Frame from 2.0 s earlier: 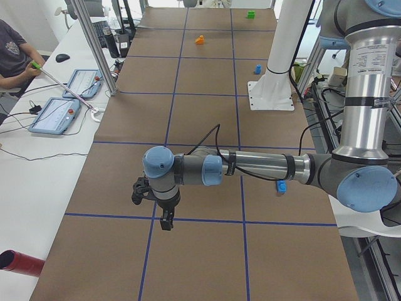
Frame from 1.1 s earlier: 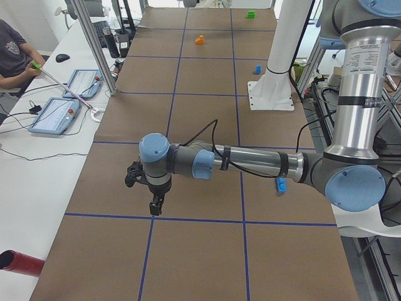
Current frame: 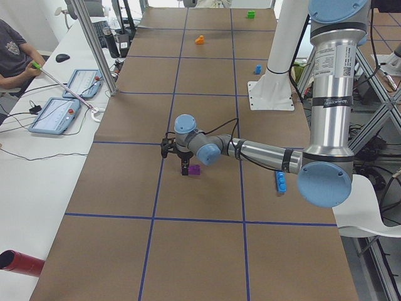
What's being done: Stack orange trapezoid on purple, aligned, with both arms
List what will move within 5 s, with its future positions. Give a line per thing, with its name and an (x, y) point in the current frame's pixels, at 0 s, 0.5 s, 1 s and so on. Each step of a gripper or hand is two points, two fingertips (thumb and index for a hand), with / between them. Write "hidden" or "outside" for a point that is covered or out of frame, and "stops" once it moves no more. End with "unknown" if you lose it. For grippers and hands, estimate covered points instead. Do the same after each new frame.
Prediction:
purple trapezoid block: (193, 169) (191, 170) (190, 170) (187, 162) (183, 148) (180, 127) (178, 102) (177, 89) (178, 91) stops
robot's left gripper: (185, 174)/(186, 158) (192, 175)/(194, 160) (195, 176)/(196, 163) (196, 172)/(196, 167) (191, 156)/(192, 151) (182, 124)/(185, 120) (181, 98)/(184, 95) (178, 91)/(181, 89) (180, 94)/(183, 91) (179, 93)/(185, 89) (165, 86)/(174, 79)
robot's right gripper: (194, 6)/(195, 3) (195, 6)/(195, 3) (194, 6)/(195, 3) (194, 6)/(195, 3) (194, 6)/(195, 3) (194, 7)/(195, 3) (194, 7)/(195, 4) (194, 7)/(195, 4) (193, 7)/(194, 4) (193, 8)/(194, 4) (192, 15)/(193, 11)

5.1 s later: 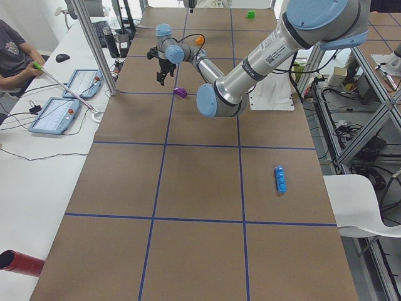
orange trapezoid block: (200, 40) (200, 40) (200, 40) (200, 40) (200, 40) (200, 40) (197, 42) (188, 49) (179, 57) (176, 65) (179, 75)
human hand on the right: (38, 64)/(41, 68) (38, 64)/(41, 68) (38, 64)/(41, 68) (38, 64)/(41, 68) (38, 64)/(41, 68) (38, 64)/(41, 68) (38, 64)/(41, 68) (38, 64)/(41, 68) (38, 64)/(41, 68) (35, 63)/(38, 67) (31, 61)/(32, 66)
robot's left gripper: (163, 86)/(172, 78) (158, 84)/(166, 76) (158, 85)/(166, 76) (158, 85)/(167, 76) (158, 86)/(167, 77) (158, 85)/(167, 77) (158, 86)/(167, 77) (152, 99)/(162, 90) (139, 138)/(152, 127) (134, 176)/(149, 163) (135, 182)/(151, 168)
robot's right gripper: (192, 16)/(194, 12) (198, 31)/(198, 25) (201, 41)/(200, 35) (200, 44)/(199, 38) (200, 46)/(199, 41) (201, 46)/(200, 42) (201, 45)/(200, 43) (187, 41)/(187, 39) (175, 54)/(177, 52) (177, 74)/(181, 71) (179, 85)/(182, 83)

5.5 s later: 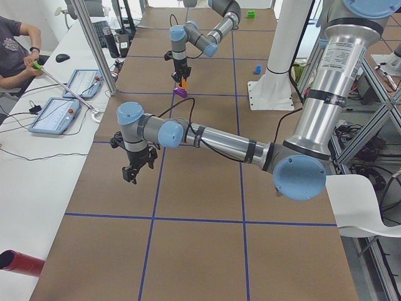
human hand on the right: (26, 59)/(26, 65) (31, 61)/(33, 66) (37, 64)/(40, 67) stops
robot's left gripper: (135, 182)/(151, 169) (136, 184)/(151, 170) (135, 184)/(151, 170) (136, 184)/(152, 170) (137, 184)/(152, 171) (136, 184)/(152, 170) (136, 184)/(152, 170) (137, 185)/(152, 171) (136, 194)/(151, 179) (140, 207)/(156, 190) (149, 220)/(164, 202)
robot's right gripper: (181, 88)/(185, 86) (180, 88)/(184, 86) (180, 89)/(184, 87) (182, 91)/(185, 88) (182, 91)/(186, 89) (182, 93)/(186, 91) (182, 93)/(186, 90) (174, 82)/(184, 77) (177, 53)/(185, 47) (183, 23)/(186, 17) (195, 10)/(196, 4)

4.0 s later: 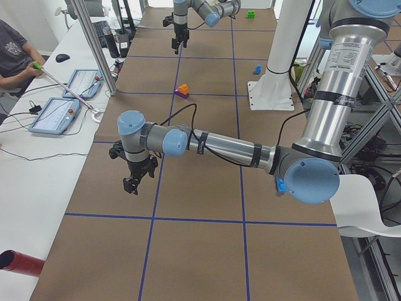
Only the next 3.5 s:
robot's left gripper: (136, 193)/(151, 178) (139, 206)/(155, 190) (148, 219)/(163, 201) (155, 231)/(168, 210) (162, 225)/(172, 203) (165, 225)/(174, 203) stops
robot's right gripper: (177, 55)/(185, 50) (182, 24)/(185, 18) (194, 10)/(195, 4) (199, 9)/(200, 4) stops

